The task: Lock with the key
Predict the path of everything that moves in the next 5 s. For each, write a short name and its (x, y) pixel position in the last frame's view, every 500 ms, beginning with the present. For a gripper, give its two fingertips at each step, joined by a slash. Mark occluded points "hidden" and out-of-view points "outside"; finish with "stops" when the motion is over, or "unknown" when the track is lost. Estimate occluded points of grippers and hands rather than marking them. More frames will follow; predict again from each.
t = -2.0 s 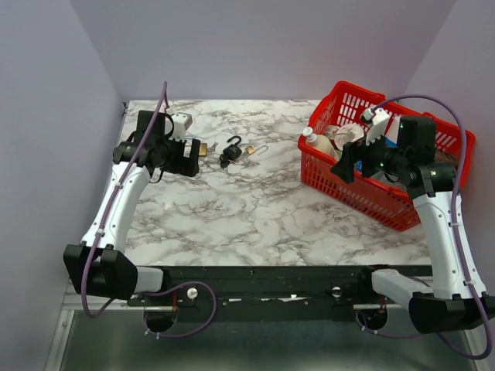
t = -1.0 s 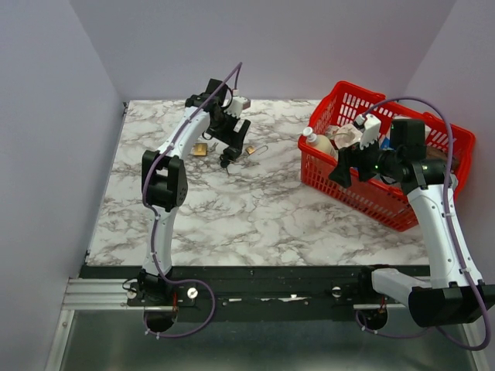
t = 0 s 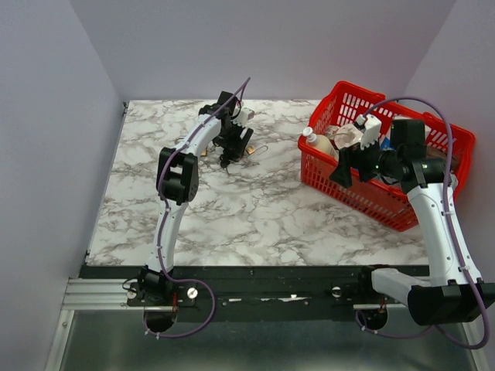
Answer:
black padlock: (233, 149) (231, 149) (226, 150) (218, 126) (210, 125) (202, 123) (208, 129) (214, 133) (219, 137) (230, 155) (242, 177)
black-headed keys: (224, 162) (223, 162) (218, 164) (217, 155) (210, 164) (203, 160) (207, 162) hidden hidden hidden hidden
robot's left gripper: (226, 148)/(241, 156) (223, 150)/(236, 157) (220, 156)/(233, 161) (215, 131)/(231, 135) (206, 129)/(223, 133) (199, 127)/(217, 130) (203, 134)/(220, 138) (209, 135)/(226, 141) (210, 141)/(227, 148) (210, 143)/(228, 150) (206, 155)/(230, 172)
robot's right gripper: (331, 176)/(352, 165) (331, 174)/(352, 163) (331, 164)/(352, 154) (311, 117)/(330, 110) (228, 127)/(245, 119) (211, 134)/(228, 127) (222, 125)/(237, 118) (213, 137)/(227, 131) (212, 146)/(222, 144) (219, 146)/(220, 145) (247, 157)/(250, 155)

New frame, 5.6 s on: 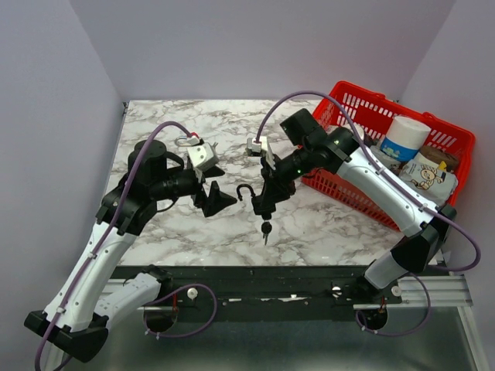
black padlock: (257, 201) (256, 208) (255, 210) (254, 211) (254, 211) (254, 209) (250, 194) (247, 179) (244, 163) (245, 166) (249, 177)
robot's left gripper: (225, 173)/(237, 198) (235, 180)/(242, 201) (241, 190)/(244, 203) (245, 198)/(246, 207) (246, 206)/(246, 207) (244, 203)/(245, 204) (236, 154)/(236, 154) (235, 151)/(235, 151) (235, 150)/(236, 151) (235, 148)/(235, 149) (225, 153)/(235, 169)
robot's right gripper: (262, 203)/(261, 198) (261, 209)/(260, 204) (260, 213)/(259, 208) (259, 213)/(258, 208) (259, 213)/(258, 208) (261, 193)/(266, 167) (268, 163)/(280, 132) (255, 170)/(260, 139) (246, 181)/(247, 153) (239, 170)/(241, 160) (244, 180)/(245, 171)

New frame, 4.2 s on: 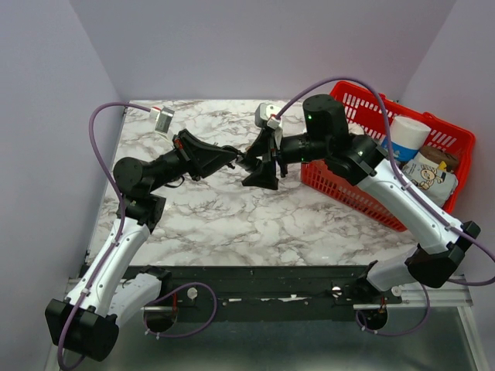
black padlock: (243, 159) (247, 170) (251, 180) (254, 186) (257, 191) (258, 188) (257, 182) (257, 180) (257, 180) (257, 182) (256, 185)
robot's left gripper: (235, 150)/(236, 150) (235, 148)/(235, 149) (221, 158)/(233, 180) (234, 175)/(238, 193) (243, 183)/(245, 194) (247, 192)/(247, 193) (246, 189)/(246, 189) (245, 183)/(245, 183) (245, 182)/(245, 182) (244, 182)/(244, 183) (240, 180)/(242, 190)
robot's right gripper: (242, 182)/(244, 157) (239, 170)/(241, 160) (250, 187)/(251, 178) (259, 198)/(258, 189) (259, 201)/(258, 191) (258, 201)/(258, 192) (262, 206)/(261, 183) (265, 196)/(262, 177) (262, 197)/(260, 182) (261, 196)/(260, 186) (261, 200)/(259, 191)

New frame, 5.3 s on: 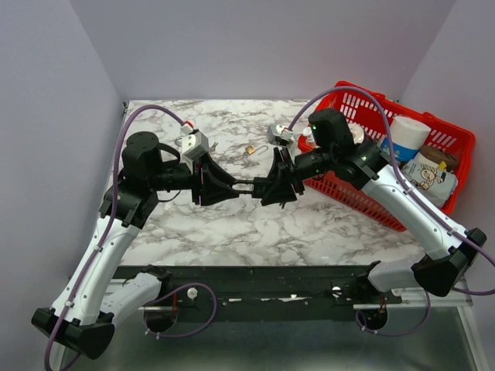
black padlock: (255, 187) (255, 187) (257, 186) (260, 192) (263, 198) (261, 197) (260, 197) (259, 198) (259, 197) (259, 192) (261, 184)
black-headed keys: (284, 202) (282, 205) (287, 202) (283, 212) (280, 223) (283, 218) (284, 215) (286, 213) (287, 211) hidden hidden
robot's left gripper: (238, 181)/(240, 192) (238, 182)/(240, 188) (243, 187)/(243, 187) (250, 188)/(250, 188) (262, 188)/(262, 188) (256, 187)/(256, 187) (249, 198)/(249, 202) (245, 199)/(247, 215) (249, 195)/(250, 201) (247, 195)/(247, 195) (248, 189)/(248, 189)
robot's right gripper: (261, 201)/(259, 193) (261, 201)/(259, 193) (262, 201)/(260, 192) (263, 207)/(262, 199) (262, 216)/(262, 209) (261, 212)/(260, 204) (265, 208)/(263, 199) (267, 207)/(264, 198) (266, 210)/(264, 201) (267, 217)/(262, 190) (263, 201)/(259, 182)

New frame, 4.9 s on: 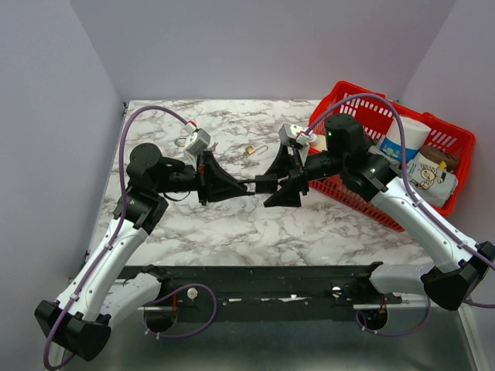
black padlock: (261, 184) (261, 183) (258, 184) (258, 185) (258, 184) (259, 183) (261, 181) (259, 181) (257, 189) (256, 199) (251, 199)
black-headed keys: hidden hidden (284, 199) (285, 199) (284, 197) (285, 196) (285, 196) (283, 196) hidden (275, 217) (275, 214)
robot's left gripper: (247, 189)/(247, 189) (248, 188)/(248, 188) (246, 185)/(247, 187) (242, 184)/(244, 193) (243, 188)/(243, 188) (247, 188)/(247, 188) (255, 185)/(255, 185) (251, 183)/(251, 183) (247, 190)/(247, 190) (246, 200)/(246, 200) (247, 198)/(247, 198)
robot's right gripper: (264, 203)/(260, 181) (261, 196)/(259, 186) (260, 197)/(258, 189) (260, 197)/(257, 189) (260, 197)/(257, 188) (260, 196)/(257, 188) (256, 196)/(253, 188) (255, 198)/(252, 189) (265, 216)/(260, 197) (265, 214)/(261, 201) (262, 210)/(261, 202)

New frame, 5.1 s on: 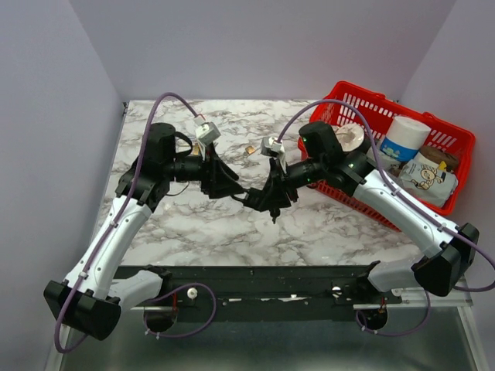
black padlock: (250, 198) (241, 157) (224, 152) (216, 151) (212, 154) (211, 156) (210, 155) (210, 155) (192, 148) (166, 161) (145, 178)
black-headed keys: (275, 213) (259, 179) (237, 177) (233, 175) (229, 177) (226, 178) (222, 177) (226, 176) (224, 184) (214, 187) (201, 185)
robot's left gripper: (240, 177)/(245, 188) (210, 153)/(225, 147) (213, 155)/(226, 145) (217, 156)/(225, 148) (216, 159)/(223, 151) (215, 161)/(222, 153) (215, 159)/(221, 150) (213, 159)/(220, 150) (194, 152)/(201, 143) (162, 161)/(176, 157) (139, 193)/(153, 192)
robot's right gripper: (259, 206)/(259, 199) (243, 168)/(247, 162) (223, 164)/(228, 158) (216, 163)/(221, 158) (215, 164)/(225, 154) (222, 168)/(229, 158) (224, 174)/(227, 170) (224, 170)/(224, 170) (225, 181)/(225, 181) (210, 177)/(210, 177) (198, 179)/(198, 179)

